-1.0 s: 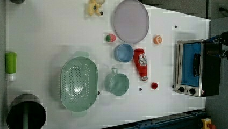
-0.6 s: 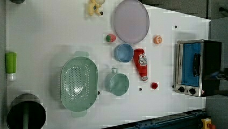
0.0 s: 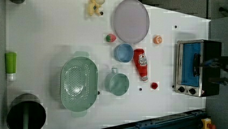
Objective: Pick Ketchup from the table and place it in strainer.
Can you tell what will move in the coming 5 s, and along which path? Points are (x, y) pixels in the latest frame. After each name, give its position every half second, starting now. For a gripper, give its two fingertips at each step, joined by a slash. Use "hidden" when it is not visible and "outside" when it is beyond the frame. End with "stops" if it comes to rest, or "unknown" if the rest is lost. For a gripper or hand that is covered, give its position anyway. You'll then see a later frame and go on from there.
red ketchup bottle: (141, 63) (141, 63) (141, 63) (141, 63) (141, 63) (142, 62) (164, 59) (187, 57) (157, 67) (118, 78) (96, 78)
black robot gripper: (197, 65)/(208, 80) (165, 66)/(177, 71) (157, 61)/(169, 62) (142, 63)/(153, 63) (134, 69)/(145, 68) (136, 67)/(145, 67) (156, 64)/(168, 64) (177, 61)/(190, 62) (147, 72)/(161, 73) (110, 84)/(123, 86) (88, 83)/(101, 84)

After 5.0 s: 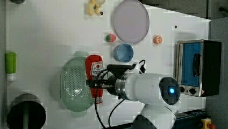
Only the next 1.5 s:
red ketchup bottle: (95, 78) (81, 77) (79, 78) (78, 78)
black robot gripper: (86, 83)/(99, 84) (81, 80)/(92, 81) (101, 76)/(113, 80) (156, 57)/(169, 69)

